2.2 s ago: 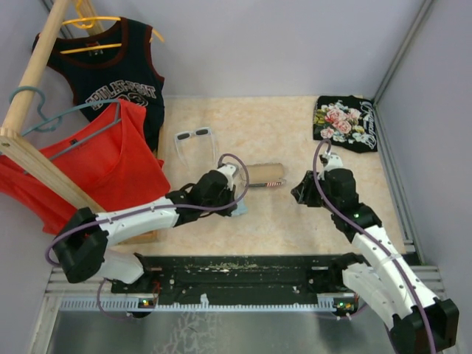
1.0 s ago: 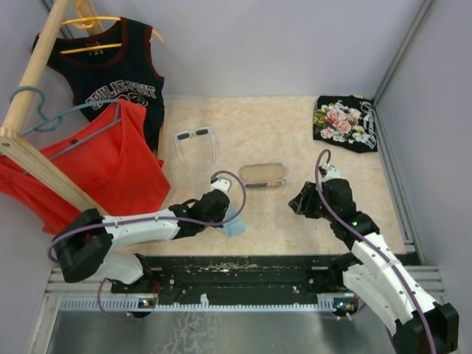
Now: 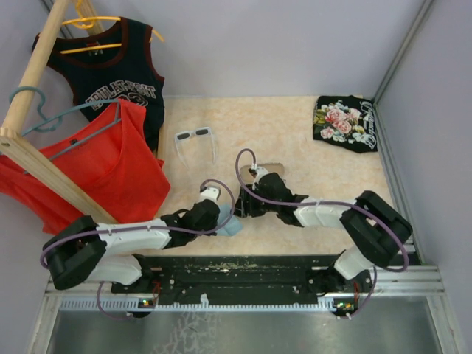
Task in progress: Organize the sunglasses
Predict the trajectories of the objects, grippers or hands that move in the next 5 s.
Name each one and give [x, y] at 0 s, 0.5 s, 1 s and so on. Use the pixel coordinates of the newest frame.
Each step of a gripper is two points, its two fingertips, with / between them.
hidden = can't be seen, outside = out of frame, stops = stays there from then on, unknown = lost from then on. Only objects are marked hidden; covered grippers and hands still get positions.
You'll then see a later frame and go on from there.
light blue cleaning cloth: [229, 221] [229, 221] [230, 222] [234, 221] [238, 217] [250, 214] [234, 225] [249, 231] [253, 229] stops
robot's left gripper: [215, 222]/[216, 223] [215, 222]/[216, 223] [214, 222]/[219, 223] [215, 221]/[219, 222] [219, 226]/[219, 226] [210, 211]/[217, 213] [196, 209]/[204, 210] [199, 214]/[208, 215] [205, 217]/[218, 218] [208, 216]/[221, 217] [218, 224]/[229, 225]
robot's right gripper: [231, 212]/[241, 210] [225, 214]/[234, 212] [231, 215]/[231, 215] [238, 211]/[239, 211] [249, 208]/[249, 208] [249, 201]/[249, 201] [231, 211]/[231, 211] [265, 224]/[265, 224] [272, 222]/[273, 222] [271, 215]/[281, 214] [271, 215]/[279, 214]

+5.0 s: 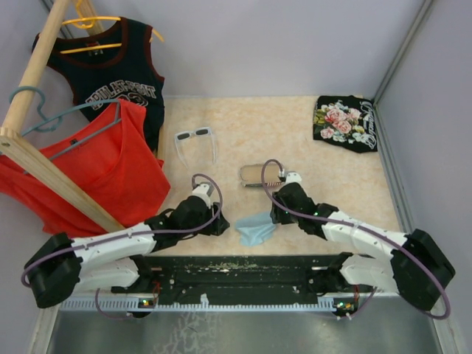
robot's left gripper: [217, 222]/[229, 224] [223, 227]/[234, 228] [221, 223]/[231, 224] [212, 217]/[223, 218] [211, 219]/[223, 219] [226, 209]/[237, 211] [239, 208]/[247, 211] [243, 204]/[249, 206] [244, 207]/[250, 209] [247, 208]/[251, 210] [250, 213]/[250, 213]
robot's right gripper: [272, 214]/[280, 213] [262, 213]/[272, 211] [262, 214]/[270, 211] [260, 213]/[265, 211] [266, 210]/[267, 210] [275, 209]/[275, 209] [272, 207]/[272, 207] stops

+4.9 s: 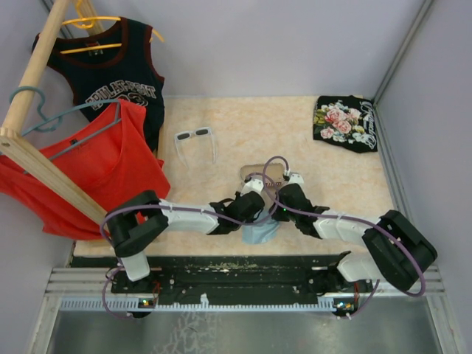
light blue cleaning cloth: [260, 228] [260, 228] [258, 224] [256, 220] [255, 219] [255, 219] [254, 220] [255, 222] [255, 223] stops
robot's left gripper: [249, 212]/[250, 212] [250, 214]/[250, 214] [242, 208]/[242, 208] [239, 204]/[239, 204] [239, 201]/[239, 201] [238, 202]/[238, 202] [238, 205]/[238, 205] [238, 211]/[238, 211] [239, 214]/[239, 214] [240, 219]/[240, 219] [239, 222]/[239, 222]
robot's right gripper: [271, 210]/[271, 210] [270, 211]/[270, 211] [271, 204]/[271, 204] [271, 202]/[271, 202] [268, 198]/[269, 198] [269, 199]/[269, 199] [271, 205]/[271, 205] [271, 208]/[271, 208] [271, 212]/[272, 212] [270, 215]/[272, 214] [271, 219]/[273, 219]

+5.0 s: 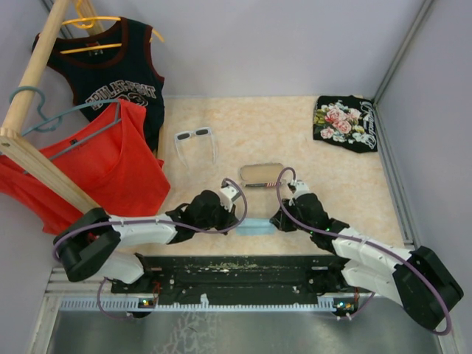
robot's left gripper: [239, 222]/[239, 222] [237, 225]/[238, 226] [234, 228]/[237, 231] [222, 217]/[233, 221] [227, 219]/[235, 222] [230, 218]/[238, 220] [230, 217]/[237, 220] [235, 218]/[240, 219] [238, 216]/[242, 217] [238, 216]/[238, 216] [242, 209]/[242, 209]
robot's right gripper: [271, 219]/[273, 219] [270, 223]/[274, 222] [274, 226]/[278, 226] [275, 223]/[282, 224] [270, 220]/[276, 220] [270, 219]/[274, 219] [272, 219]/[272, 219] [273, 218]/[274, 218] [273, 217]/[274, 217] [273, 217]/[274, 217] [274, 208]/[275, 208]

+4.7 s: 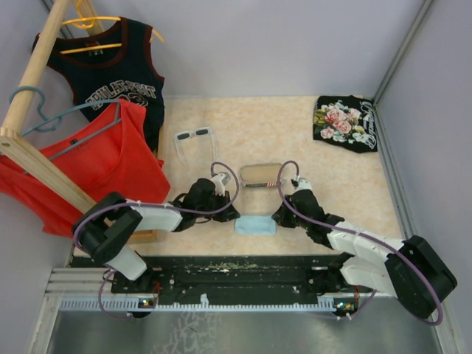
light blue cleaning cloth: [256, 225] [260, 216] [263, 202] [265, 190] [264, 183] [263, 176] stops
robot's left gripper: [239, 215]/[239, 215] [243, 207]/[243, 207] [250, 193]/[250, 193] [250, 179]/[250, 179] [249, 169]/[249, 169] [248, 166]/[248, 166] [246, 165]/[246, 165] [246, 163]/[246, 163] [245, 162]/[246, 162] [242, 160]/[245, 160] [242, 148]/[252, 153]
robot's right gripper: [273, 215]/[274, 215] [278, 207]/[278, 207] [283, 193]/[283, 193] [283, 178]/[283, 178] [280, 168]/[280, 168] [279, 165]/[279, 166] [278, 161]/[278, 161] stops

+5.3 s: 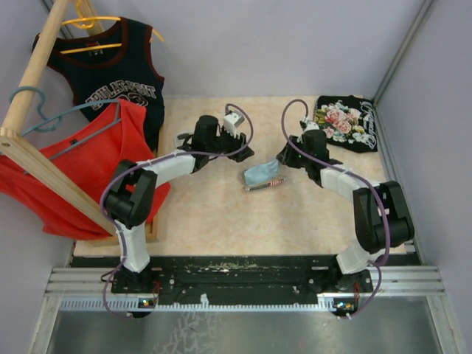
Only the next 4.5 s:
white sunglasses: [195, 142] [195, 142] [195, 142] [195, 142] [195, 142] [195, 142] [195, 142] [194, 141] [201, 137] [230, 167]
robot's left gripper: [244, 145]/[253, 153] [251, 143]/[258, 154] [238, 144]/[249, 152] [201, 129]/[217, 130] [204, 132]/[216, 131] [208, 135]/[215, 135] [210, 141]/[214, 140] [212, 140]/[212, 140] [217, 137]/[217, 137] [252, 181]/[252, 181]
robot's right gripper: [278, 157]/[283, 158] [289, 156]/[295, 157] [299, 177]/[305, 179] [298, 186]/[304, 188] [298, 189]/[304, 192] [297, 190]/[303, 192] [298, 190]/[304, 192] [298, 190]/[304, 192] [302, 182]/[308, 184] [303, 174]/[310, 173]

